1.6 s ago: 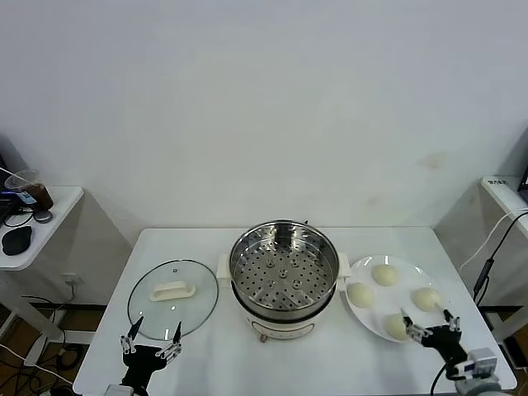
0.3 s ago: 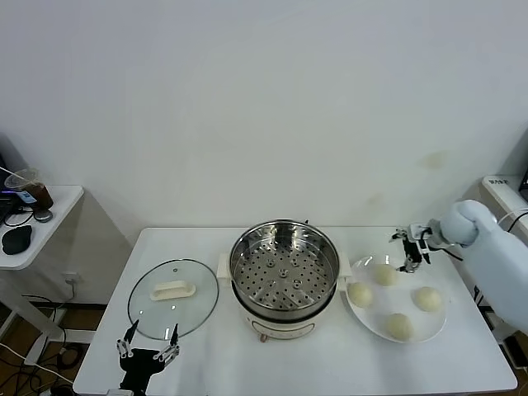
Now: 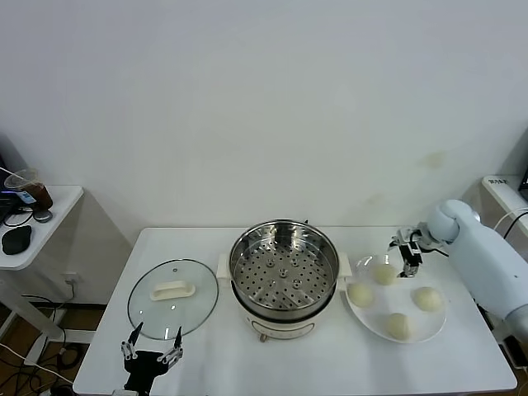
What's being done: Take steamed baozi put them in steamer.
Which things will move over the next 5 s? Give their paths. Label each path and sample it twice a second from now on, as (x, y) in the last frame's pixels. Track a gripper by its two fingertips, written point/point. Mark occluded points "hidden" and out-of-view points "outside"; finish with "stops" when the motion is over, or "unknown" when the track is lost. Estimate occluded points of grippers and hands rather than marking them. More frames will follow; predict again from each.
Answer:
white baozi: (385, 275) (385, 275) (385, 275) (385, 271) (360, 243) (320, 199) (286, 221) (280, 242) (281, 247) stops
robot's left gripper: (141, 321)/(178, 325) (143, 322)/(180, 327) (145, 322)/(181, 328) (147, 321)/(184, 327) (150, 316)/(186, 322) (148, 311)/(184, 316) stops
robot's right gripper: (388, 252)/(396, 277) (386, 262)/(395, 287) (383, 263)/(391, 287) (385, 268)/(387, 279) (374, 240)/(377, 249) (310, 195)/(318, 205) (281, 220)/(292, 225) (274, 240)/(285, 243) (276, 246)/(288, 248) (266, 240)/(293, 248) (272, 199)/(296, 220)

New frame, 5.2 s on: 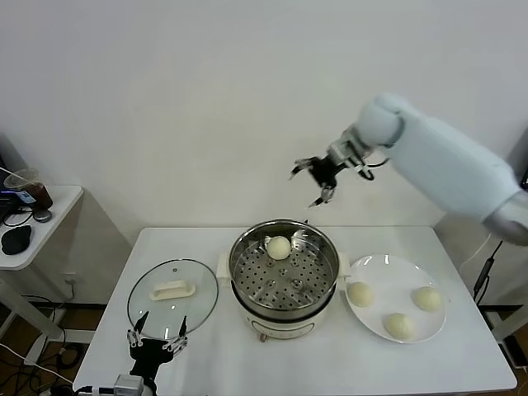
white baozi: (360, 295) (360, 295) (360, 295) (360, 295) (360, 294) (360, 294) (368, 279) (364, 251) (312, 231) (272, 253) (254, 265)
robot's right gripper: (295, 179)/(313, 206) (369, 213)/(376, 243) (375, 263)/(382, 292) (362, 276)/(368, 304) (359, 281)/(364, 308) (360, 286)/(364, 307) (367, 280)/(370, 297) (366, 243)/(370, 261) (310, 226)/(315, 244) (267, 249)/(271, 267) (255, 260)/(258, 278)

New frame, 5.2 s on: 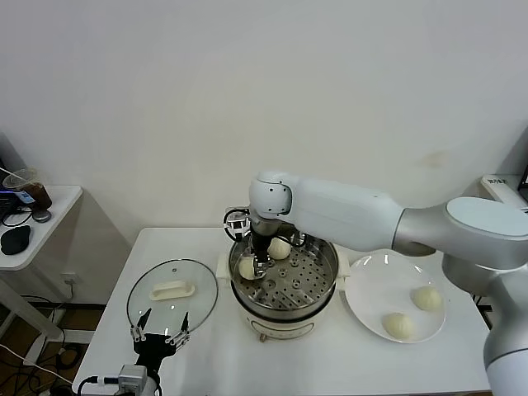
white baozi: (399, 326) (399, 326) (399, 326) (399, 326) (399, 326) (399, 326) (399, 326) (396, 318) (382, 280) (337, 240) (294, 241)
robot's left gripper: (150, 309)/(186, 312) (150, 309)/(186, 313) (151, 312)/(186, 316) (150, 317)/(186, 321) (151, 321)/(187, 325) (151, 322)/(186, 326) (152, 321)/(186, 325) (153, 321)/(187, 325) (153, 315)/(188, 319) (145, 311)/(181, 314) (142, 309)/(179, 311)
robot's right gripper: (253, 261)/(256, 279) (256, 247)/(260, 275) (322, 207)/(328, 237) (401, 262)/(410, 294) (417, 298)/(427, 330) (401, 306)/(411, 336) (392, 308)/(402, 335) (393, 315)/(398, 328) (388, 286)/(393, 299) (331, 222)/(338, 234) (281, 237)/(295, 245)

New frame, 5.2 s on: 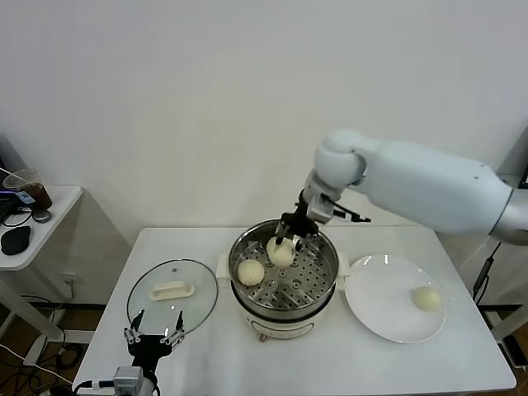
white baozi: (282, 253) (281, 283) (277, 293) stops
white baozi: (427, 299) (427, 299) (427, 299) (427, 299) (427, 299) (427, 299) (427, 299) (427, 299) (427, 298) (427, 297) (422, 286)
robot's right gripper: (276, 253)/(291, 258) (276, 285)/(291, 285) (267, 294)/(289, 293) (258, 267)/(293, 274) (319, 206)/(334, 237) (411, 255)/(421, 286) (427, 275)/(439, 304) (421, 281)/(432, 308) (420, 285)/(431, 312) (420, 287)/(429, 311) (421, 283)/(428, 302)

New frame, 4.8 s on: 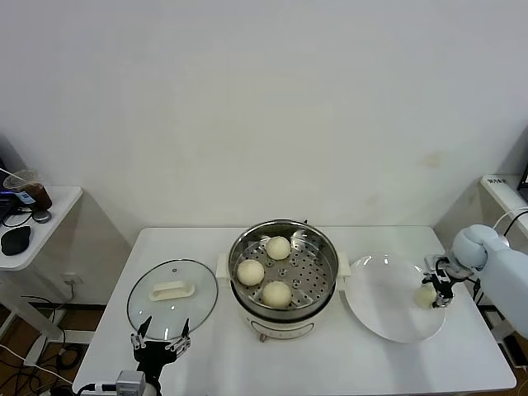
white baozi: (427, 297) (414, 271) (353, 226) (316, 237) (302, 251) (305, 260) stops
robot's left gripper: (151, 317)/(187, 319) (151, 309)/(187, 311) (150, 301)/(187, 303) (150, 299)/(186, 301) (149, 300)/(185, 302) (150, 300)/(186, 302) (149, 300)/(185, 302) (147, 304)/(183, 305) (138, 306)/(175, 305) (118, 286)/(156, 292) (153, 275)/(163, 295)
robot's right gripper: (422, 288)/(429, 307) (407, 262)/(414, 281) (347, 219)/(354, 237) (302, 228)/(309, 246) (299, 247)/(306, 265) (303, 254)/(310, 272) (303, 240)/(313, 267) (304, 170)/(299, 201) (383, 130)/(356, 148) (456, 221)/(423, 216) (470, 271)/(436, 261)

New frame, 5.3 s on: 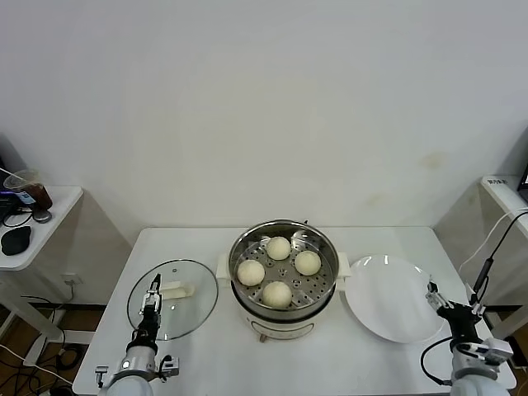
glass lid with cream handle: (173, 299) (173, 299) (173, 299) (173, 299) (172, 299) (171, 298) (161, 287) (162, 274) (194, 265) (254, 260) (287, 260)
robot's left gripper: (160, 275)/(162, 295) (165, 273)/(166, 293) (161, 270)/(164, 289) (159, 264)/(163, 283) (158, 261)/(162, 278) (156, 269)/(158, 274) (149, 260)/(151, 262) (132, 245)/(133, 247) (169, 231)/(171, 234) (238, 225)/(239, 228) (276, 222)/(276, 225)
robot's right gripper: (472, 285)/(437, 274) (474, 292)/(439, 281) (472, 296)/(438, 284) (469, 300)/(435, 288) (466, 302)/(433, 290) (462, 302)/(428, 291) (461, 301)/(428, 290) (461, 299)/(428, 289) (459, 301)/(427, 291) (465, 306)/(432, 294) (462, 307)/(429, 296)

